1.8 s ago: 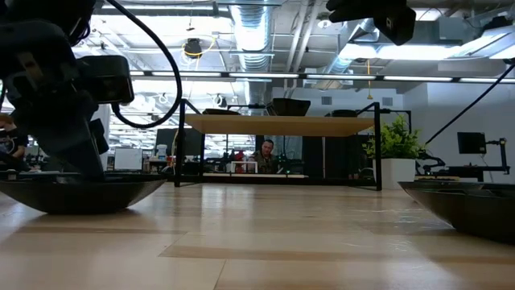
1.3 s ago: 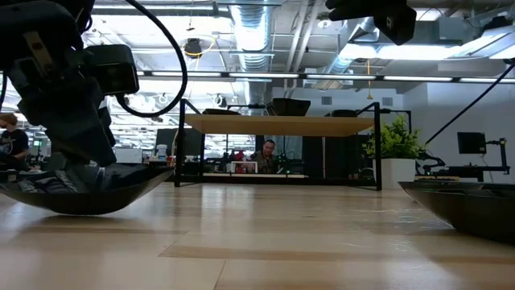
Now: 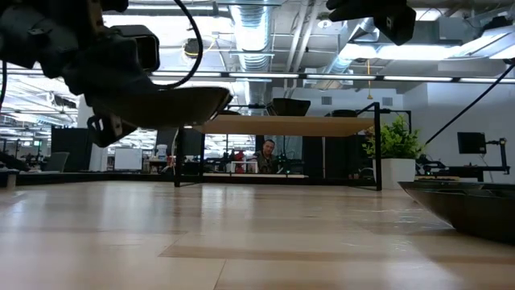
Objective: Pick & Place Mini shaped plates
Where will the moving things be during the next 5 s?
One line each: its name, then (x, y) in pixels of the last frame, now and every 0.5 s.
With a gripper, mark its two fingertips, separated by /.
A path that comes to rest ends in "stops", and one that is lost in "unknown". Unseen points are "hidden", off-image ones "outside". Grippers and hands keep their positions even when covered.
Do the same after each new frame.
small black plate: (163, 107) (190, 82) (217, 57) (250, 36) (264, 33) (278, 30) (256, 46) (233, 73) (228, 101) (226, 104) (225, 105)
robot's left gripper: (163, 106)/(163, 106) (172, 94)/(172, 94) (193, 68)/(193, 68) (224, 44)/(224, 44) (240, 41)/(241, 41) (251, 32)/(251, 31) (231, 38)/(231, 38) (214, 66)/(214, 65) (212, 94)/(212, 93) stops
robot's right gripper: (327, 9)/(329, 18) (328, 9)/(330, 18) outside/(332, 3) outside outside outside outside (347, 6)/(347, 10) (331, 35)/(333, 37) stops

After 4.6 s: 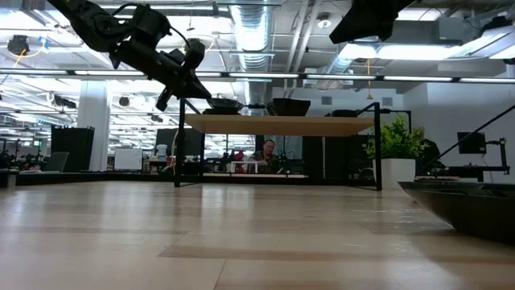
robot's left gripper: (210, 97)/(210, 96) (210, 96)/(210, 96) (210, 96)/(210, 96) (208, 99)/(212, 94) (207, 57)/(210, 51) (225, 1)/outside outside outside outside outside outside
robot's right gripper: (331, 36)/(332, 38) (331, 36)/(332, 38) (331, 35)/(332, 38) (331, 35)/(332, 38) (337, 26)/(338, 29) outside/(360, 1) outside outside outside (415, 57)/(419, 63) (473, 88)/(479, 90)

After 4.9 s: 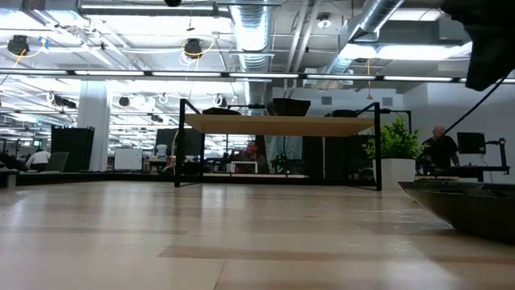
small black plate: (441, 193) (441, 193) (441, 193) (441, 193) (441, 193) (439, 193) (433, 193) (428, 193) (407, 185) (374, 154) (331, 94)
robot's left gripper: outside outside outside outside outside outside outside outside outside outside (238, 4)/outside
robot's right gripper: (470, 87)/(476, 89) (459, 91)/(463, 96) (464, 125)/(469, 129) (449, 149)/(458, 152) (433, 158)/(446, 161) (445, 185)/(458, 188) (444, 186)/(452, 189) (443, 186)/(444, 186) (425, 178)/(426, 178) (395, 157)/(395, 157) (350, 102)/(350, 103)

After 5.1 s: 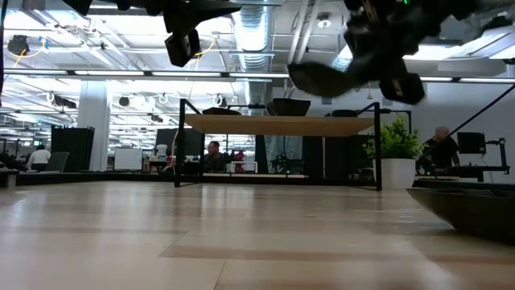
small black plate: (321, 80) (317, 73) (314, 67) (312, 69) (306, 75) (286, 88) (280, 83) (282, 84) (280, 84) (277, 81) (274, 70)
robot's left gripper: (238, 5)/outside (245, 32)/(247, 4) (260, 64)/(268, 30) (260, 70)/(269, 40) (260, 70)/(269, 40) (257, 84)/(267, 55) (251, 95)/(262, 66) (252, 91)/(261, 67) (255, 85)/(259, 74) (256, 82)/(258, 76) (256, 80)/(257, 80)
robot's right gripper: (341, 89)/(341, 89) (326, 64)/(326, 64) (330, 71)/(330, 71) (329, 78)/(329, 78) (327, 80)/(327, 80) (307, 93)/(307, 93) (300, 88)/(300, 88) (301, 89)/(301, 89) (299, 87)/(299, 87) (297, 84)/(297, 84) (299, 80)/(303, 87)

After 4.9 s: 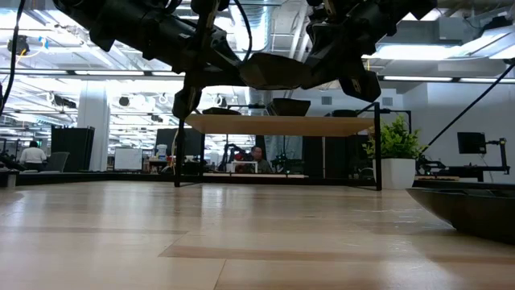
small black plate: (275, 72) (270, 63) (258, 40) (242, 22) (220, 55) (216, 89) (216, 97) (226, 96) (225, 100) (222, 105) (224, 110)
robot's left gripper: (256, 81)/(257, 80) (256, 80)/(257, 79) (253, 44)/(253, 44) (232, 35)/(232, 35) (207, 58)/(207, 58) (204, 89)/(205, 89) (206, 99)/(206, 99) (216, 89)/(217, 89) (212, 103)/(212, 103) (212, 103)/(213, 102) (209, 103)/(215, 98)
robot's right gripper: (298, 83)/(301, 88) (323, 44)/(326, 51) (331, 30)/(333, 34) (342, 85)/(342, 85) (348, 84)/(348, 84) (348, 56)/(348, 56) (346, 48)/(346, 48) stops

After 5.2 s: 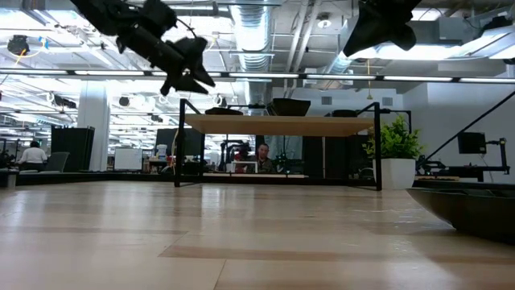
robot's left gripper: (208, 92)/(214, 86) (210, 73)/(215, 61) (192, 57)/(194, 37) (165, 17)/outside (167, 16)/outside (168, 13)/outside stops
robot's right gripper: (345, 51)/(345, 51) (358, 31)/(358, 31) (406, 20)/(406, 20) (500, 53)/(500, 53) outside outside outside outside outside outside outside

